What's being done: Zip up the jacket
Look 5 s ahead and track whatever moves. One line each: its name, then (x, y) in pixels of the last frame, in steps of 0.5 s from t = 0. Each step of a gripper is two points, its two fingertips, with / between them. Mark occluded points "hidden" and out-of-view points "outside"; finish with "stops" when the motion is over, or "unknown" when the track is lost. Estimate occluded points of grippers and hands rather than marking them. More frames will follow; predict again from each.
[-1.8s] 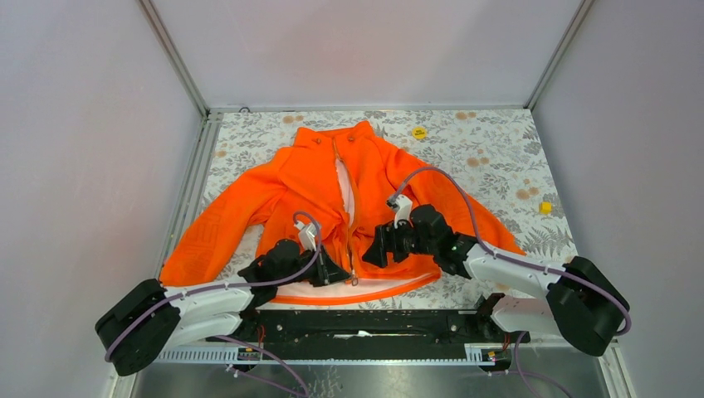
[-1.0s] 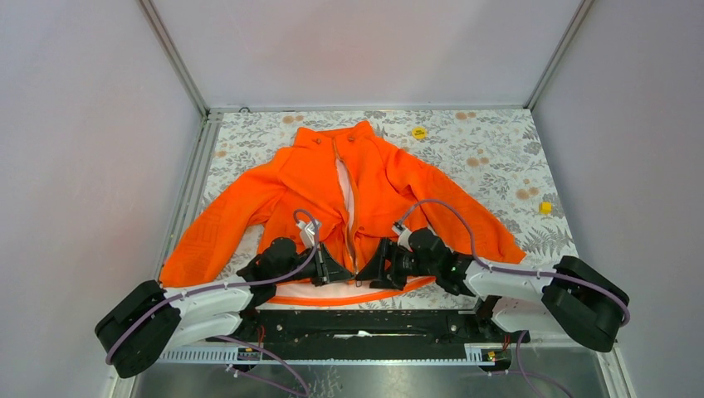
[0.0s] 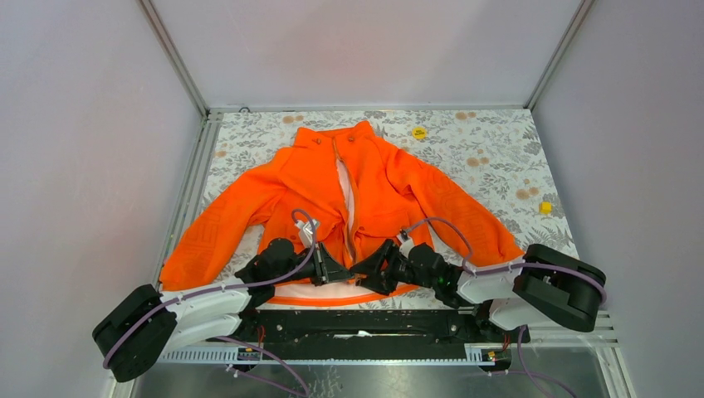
robot's left gripper: (354, 275)/(354, 274) (354, 275)/(354, 275) (354, 275)/(354, 275) (353, 275)/(353, 274) (353, 276)/(353, 275) (353, 275)/(353, 275) (353, 275)/(353, 275) (353, 274)/(354, 274) (351, 280)/(351, 280) (351, 283)/(352, 283) (349, 288)/(349, 288)
robot's right gripper: (350, 269)/(357, 281) (355, 271)/(361, 284) (357, 282)/(370, 276) (360, 288)/(365, 254) (362, 301)/(360, 275) (357, 289)/(357, 267) (356, 283)/(357, 268) (358, 280)/(358, 276) (355, 280)/(355, 280) (344, 261)/(344, 261) (342, 215)/(342, 215)

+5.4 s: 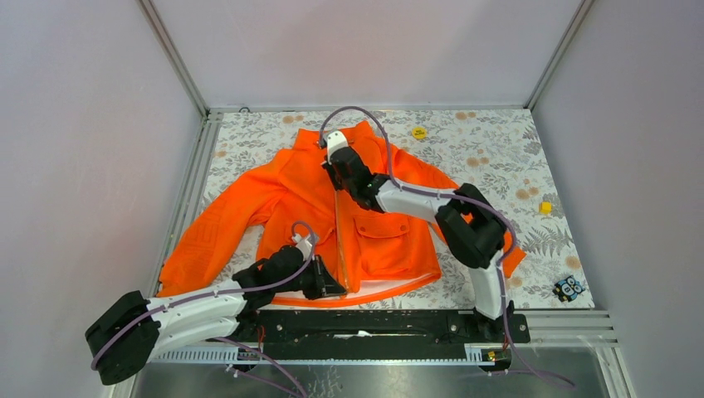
robot's left gripper: (345, 291)/(345, 291) (345, 290)/(345, 290) (346, 282)/(346, 281) (342, 296)/(352, 293) (331, 243)/(350, 238) (336, 167)/(353, 154) (337, 184)/(353, 179) (346, 210)/(347, 209) (314, 179)/(335, 170) (325, 150)/(344, 145) (322, 165)/(338, 163)
robot's right gripper: (336, 171)/(336, 171) (330, 136)/(330, 136) (324, 139)/(324, 139) (328, 140)/(328, 140) (347, 148)/(347, 148) (344, 149)/(344, 149) (342, 158)/(342, 158) (336, 164)/(336, 164) (341, 183)/(341, 183) stops

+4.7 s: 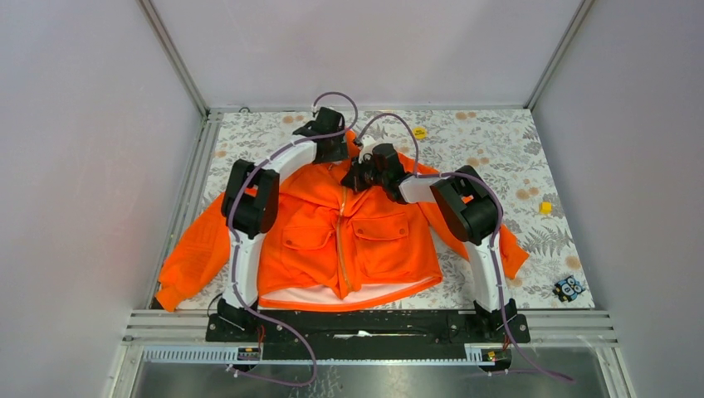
robot's left gripper: (323, 160)/(341, 157) (330, 160)/(333, 160) (320, 139)/(321, 139) (329, 120)/(329, 120) (322, 112)/(342, 103) (303, 160)/(322, 149) (333, 207)/(348, 202) (338, 222)/(338, 222) (335, 235)/(335, 235) (327, 242)/(331, 240) (300, 200)/(327, 190)
robot's right gripper: (342, 182)/(342, 182) (342, 181)/(342, 181) (332, 179)/(332, 179) (333, 183)/(333, 183) (330, 193)/(330, 193) (331, 186)/(331, 186) (329, 174)/(329, 174) (331, 175)/(331, 175) (313, 139)/(313, 139) (320, 128)/(335, 122) (369, 112)/(399, 108)

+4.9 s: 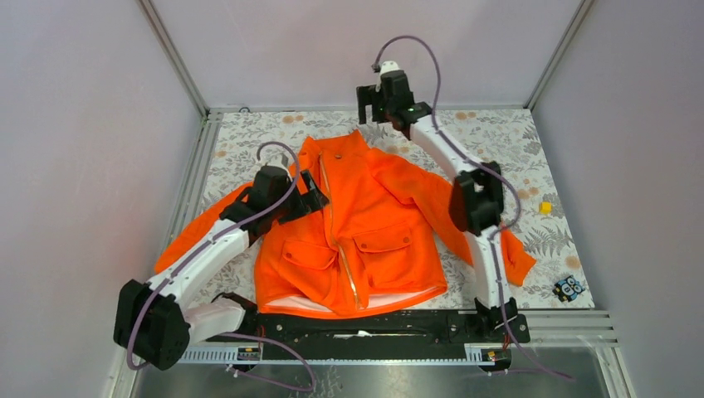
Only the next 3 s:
orange zip jacket: (347, 230) (347, 230) (347, 230) (346, 229) (344, 228) (338, 212) (338, 212)
robot's left gripper: (301, 211)/(328, 200) (300, 187)/(322, 175) (275, 186)/(300, 169) (288, 195)/(312, 180) (296, 183)/(315, 167) (273, 165)/(291, 146) (277, 120)/(302, 112)
robot's right gripper: (360, 115)/(387, 111) (374, 156)/(401, 154) (317, 174)/(339, 176) (354, 188)/(354, 188) (352, 184)/(352, 184) (328, 140)/(341, 143) (380, 114)/(412, 112)

